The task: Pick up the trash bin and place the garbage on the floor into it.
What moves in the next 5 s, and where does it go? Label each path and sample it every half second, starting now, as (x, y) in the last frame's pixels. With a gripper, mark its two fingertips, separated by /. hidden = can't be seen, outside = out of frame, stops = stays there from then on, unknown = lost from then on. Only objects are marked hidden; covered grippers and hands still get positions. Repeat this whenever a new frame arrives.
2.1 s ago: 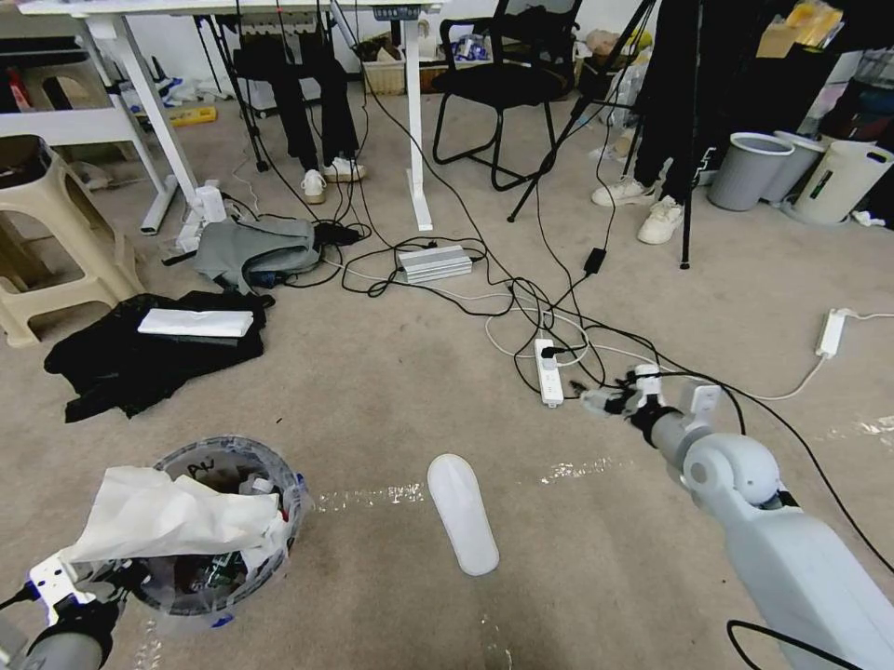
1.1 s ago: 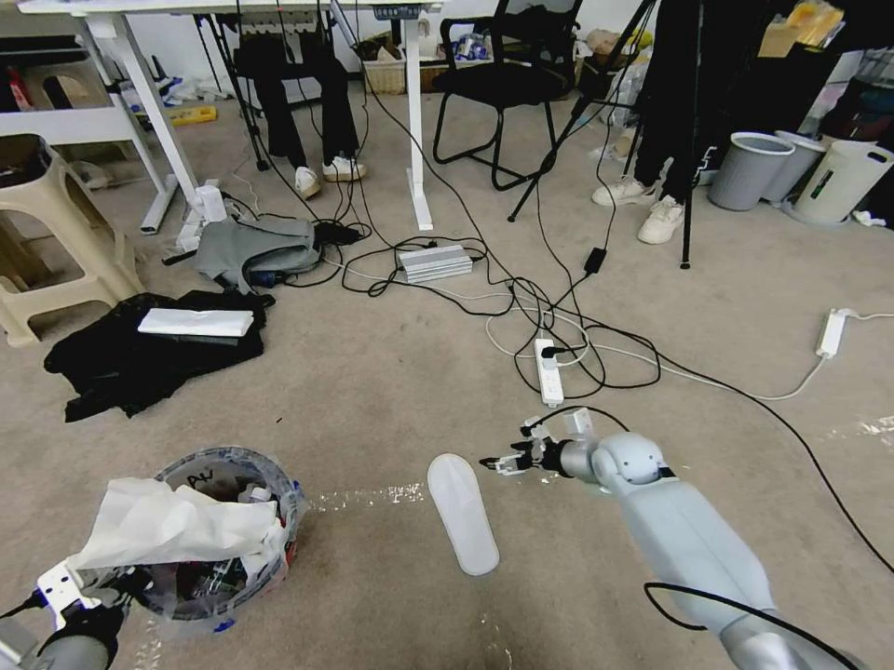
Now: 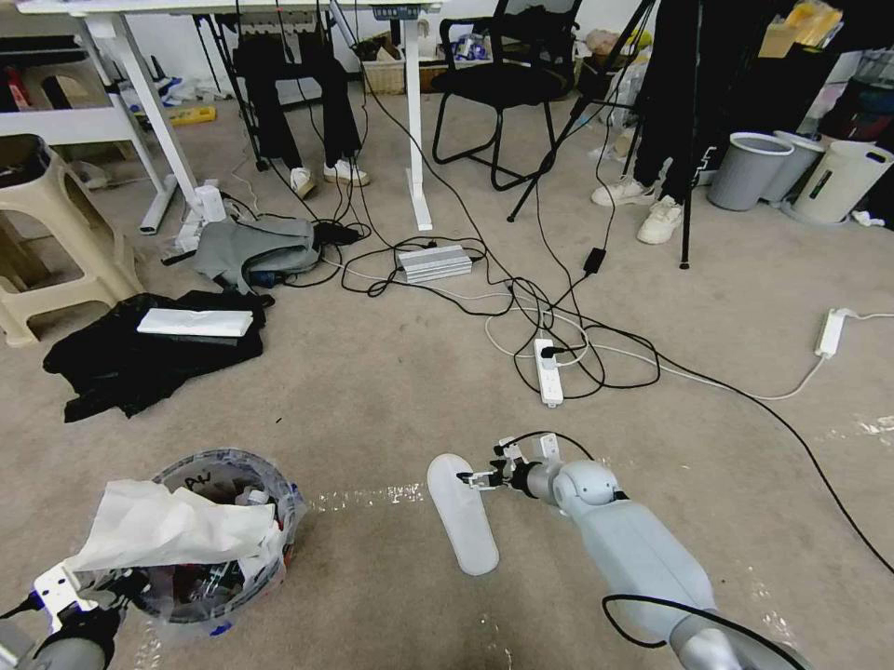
crumpled white paper: (176, 529) (176, 528) (177, 526) (177, 523) (179, 525) (178, 524) (179, 527) (182, 528) (186, 528) (189, 526) (196, 522)
robot's left gripper: (142, 545)/(143, 545) (143, 544)/(144, 543) (146, 542)/(147, 541) (146, 540)/(147, 540) (147, 541)/(148, 541) (146, 540)/(147, 540) (148, 542)/(148, 541) (151, 545)/(152, 544) (154, 543)/(155, 542) (156, 541)/(157, 541) (166, 539)/(166, 538)
robot's right gripper: (492, 462)/(459, 473) (479, 471)/(444, 484) (474, 478)/(439, 492) (474, 477)/(440, 492) (477, 478)/(444, 491) (466, 480)/(451, 486) (462, 483)/(454, 486) (460, 486)/(455, 488) (458, 488)/(458, 488) (460, 489)/(460, 489) (468, 475)/(468, 475)

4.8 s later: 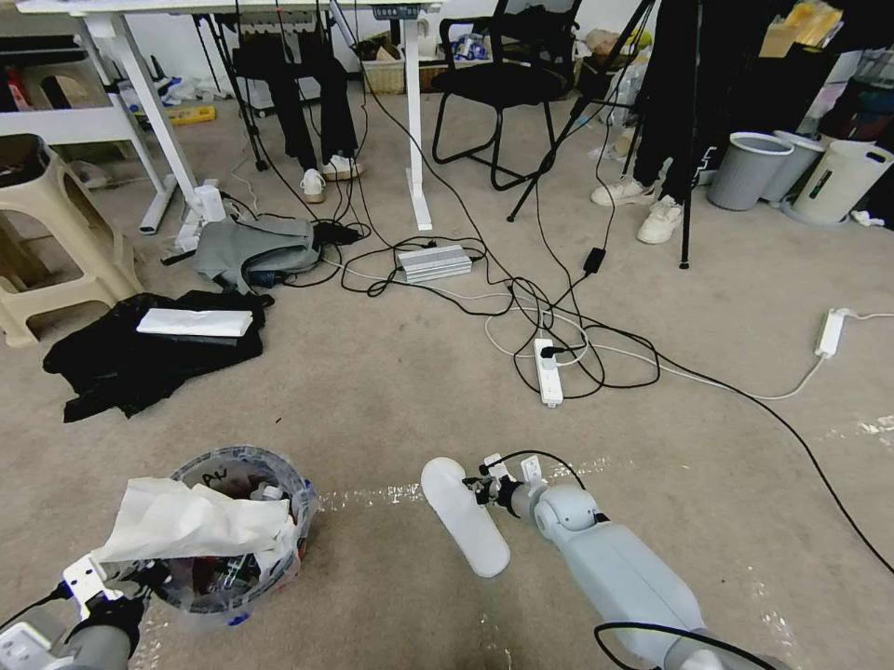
white slipper: (465, 516) (468, 504) (478, 477) (472, 416) (400, 336) (282, 289) (222, 347) (189, 406) (187, 450) (193, 480) (199, 478)
red trash bin with liner: (230, 533) (233, 532) (233, 528) (234, 525) (238, 523) (242, 519) (242, 516) stops
crumpled white paper: (194, 523) (198, 521) (198, 518) (198, 514) (203, 510) stops
robot's left gripper: (163, 539)/(163, 538) (167, 538)/(167, 537) (168, 534)/(169, 533) (169, 533)/(170, 532) (172, 527)/(173, 527) (179, 523)/(179, 522) (177, 517)/(178, 516) stops
robot's right gripper: (466, 479)/(466, 479) (469, 467)/(469, 467) (479, 442)/(478, 443) (485, 395)/(485, 395) (421, 292)/(420, 292) (300, 232)/(300, 233) (226, 309)/(225, 309) (190, 376)/(190, 376) (184, 415)/(184, 415) (182, 455)/(182, 456) (205, 451)/(204, 455)

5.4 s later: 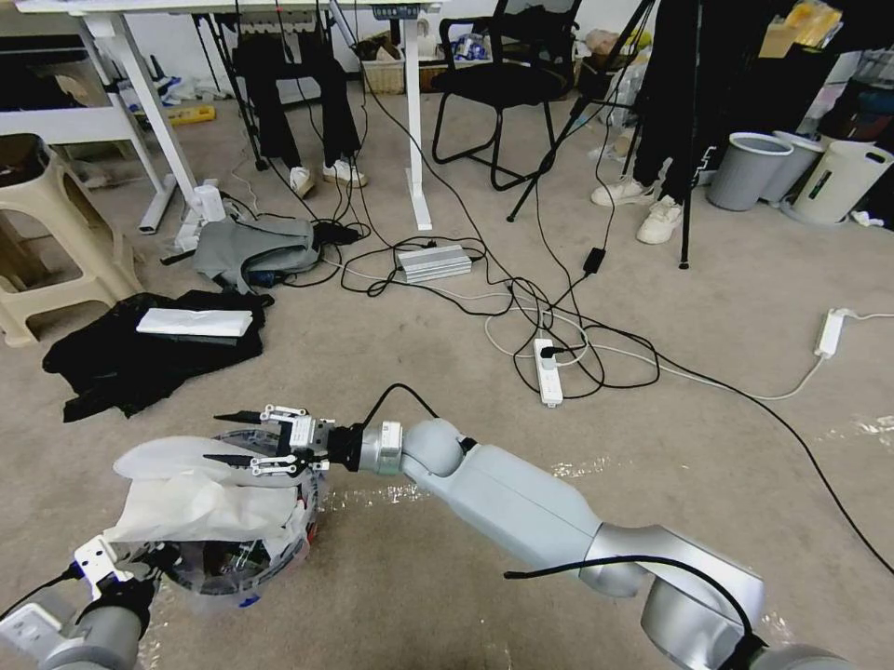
white slipper: (208, 465) (209, 470) (203, 470) (184, 473) (175, 477) (167, 482) (162, 479) stops
red trash bin with liner: (237, 516) (237, 517) (230, 520) (211, 528) (205, 535) (198, 543) stops
crumpled white paper: (203, 508) (203, 508) (194, 509) (172, 513) (166, 517) (159, 521) (157, 513) (158, 510) (153, 519) (144, 540) (145, 539)
robot's left gripper: (173, 520)/(174, 519) (175, 520)/(176, 519) (170, 520)/(171, 519) (140, 531)/(141, 530) (128, 549)/(129, 548) (129, 555)/(130, 554) (107, 554)/(141, 531) (68, 564)/(137, 522) (4, 566)/(89, 521) outside/(84, 402) (19, 415)/(137, 411)
robot's right gripper: (223, 419)/(215, 454) (239, 382)/(218, 456) (284, 255)/(243, 329) (411, 147)/(356, 214) (512, 123)/(453, 183) (522, 126)/(462, 183) (524, 129)/(464, 184) (523, 134)/(461, 188) (522, 136)/(459, 184) (717, 137)/(643, 141) (891, 237)/(789, 227)

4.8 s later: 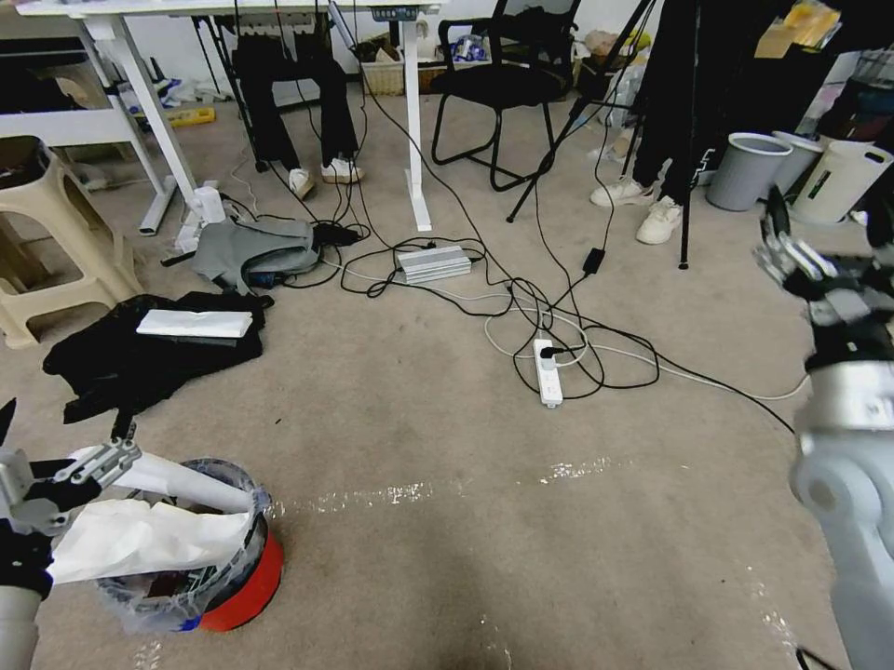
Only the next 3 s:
robot's left gripper: (11, 409)/(127, 399) (59, 428)/(167, 424) (89, 440)/(184, 438) (84, 436)/(179, 432) stops
robot's right gripper: (868, 178)/(771, 174) (867, 303)/(771, 285) (764, 355)/(688, 339) (758, 365)/(681, 351) stops

